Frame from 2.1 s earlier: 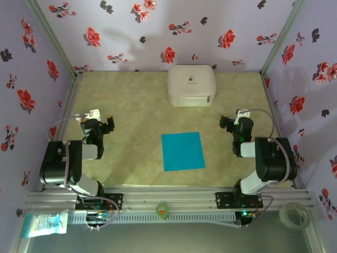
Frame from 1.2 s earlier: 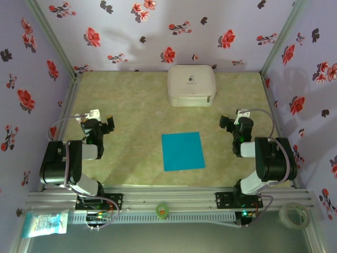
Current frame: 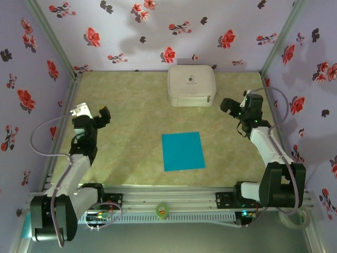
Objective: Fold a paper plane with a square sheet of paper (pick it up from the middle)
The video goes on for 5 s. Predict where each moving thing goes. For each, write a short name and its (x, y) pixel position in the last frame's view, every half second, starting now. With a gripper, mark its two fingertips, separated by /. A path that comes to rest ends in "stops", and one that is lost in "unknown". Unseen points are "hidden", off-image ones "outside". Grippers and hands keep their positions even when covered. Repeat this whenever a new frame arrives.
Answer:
blue square sheet of paper: (183, 151) (183, 151) (177, 147) (172, 143) (163, 140) (160, 139) stops
robot's left gripper: (83, 114)/(102, 107) (115, 127)/(128, 121) (134, 134)/(150, 131) (130, 128)/(147, 126) (131, 120)/(146, 116) (152, 126)/(165, 126) (155, 131)/(167, 133) (157, 136)/(169, 137) stops
robot's right gripper: (225, 103)/(241, 110) (194, 131)/(205, 137) (183, 149)/(193, 154) (172, 141)/(180, 147) (164, 127)/(174, 134) (195, 128)/(205, 136) (192, 131)/(206, 141) (191, 133)/(206, 142) stops

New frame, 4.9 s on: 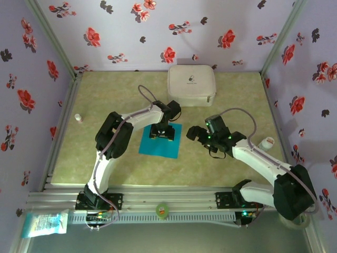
blue square sheet of paper: (161, 139) (161, 138) (161, 135) (169, 128) (175, 135) (174, 140) (173, 141) (172, 142) stops
robot's left gripper: (156, 138)/(169, 140) (158, 137)/(167, 138) (161, 133)/(166, 133) (167, 125)/(172, 124) (172, 134)/(177, 133) (168, 140)/(173, 138) (165, 142)/(170, 140) (161, 142)/(169, 139) (157, 142)/(165, 140) stops
robot's right gripper: (190, 135)/(205, 143) (189, 134)/(204, 143) (195, 129)/(209, 139) (204, 119)/(218, 129) (196, 124)/(208, 132) (190, 130)/(200, 137) (186, 133)/(195, 140) (184, 133)/(194, 140) (184, 134)/(193, 141) (184, 134)/(193, 141) (184, 137)/(190, 141)

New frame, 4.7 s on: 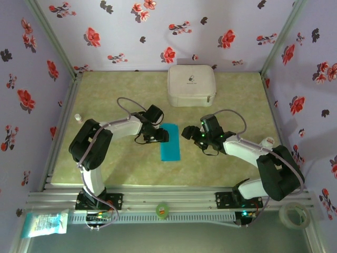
robot's right gripper: (184, 134)/(193, 141) (182, 138)/(189, 142) (176, 141)/(176, 141) (175, 143)/(175, 143) (174, 142)/(175, 143) (172, 139)/(175, 141) (192, 133)/(195, 136) (191, 138)/(194, 141) (187, 138)/(190, 141) stops

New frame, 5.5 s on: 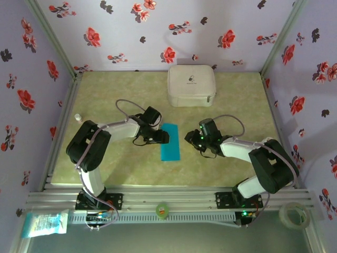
robot's right gripper: (186, 138)/(190, 141) (186, 138)/(189, 141) (186, 138)/(189, 141) (186, 138)/(189, 141) (185, 138)/(189, 141) (185, 138)/(189, 141) (185, 138)/(189, 141) (181, 136)/(182, 136) (175, 140)/(175, 141) stops

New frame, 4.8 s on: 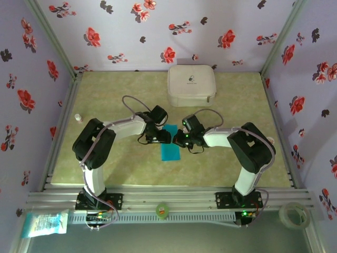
robot's left gripper: (158, 142)/(168, 142) (160, 129)/(164, 128) (168, 138)/(168, 138) (166, 145)/(166, 145) (166, 142)/(166, 142) (168, 150)/(168, 150) (166, 151)/(166, 151) (167, 154)/(168, 154) (164, 159)/(164, 159) (163, 153)/(164, 153) (167, 158)/(168, 158)

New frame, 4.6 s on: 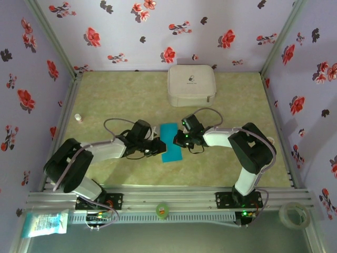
robot's left gripper: (166, 151)/(167, 150) (167, 159)/(167, 159) (162, 164)/(162, 163) (166, 133)/(166, 133) (166, 138)/(166, 138) (166, 128)/(166, 128) (163, 132)/(163, 132) (159, 128)/(160, 128) (158, 126)/(159, 126) (155, 121)/(156, 120) (164, 137)/(165, 137)

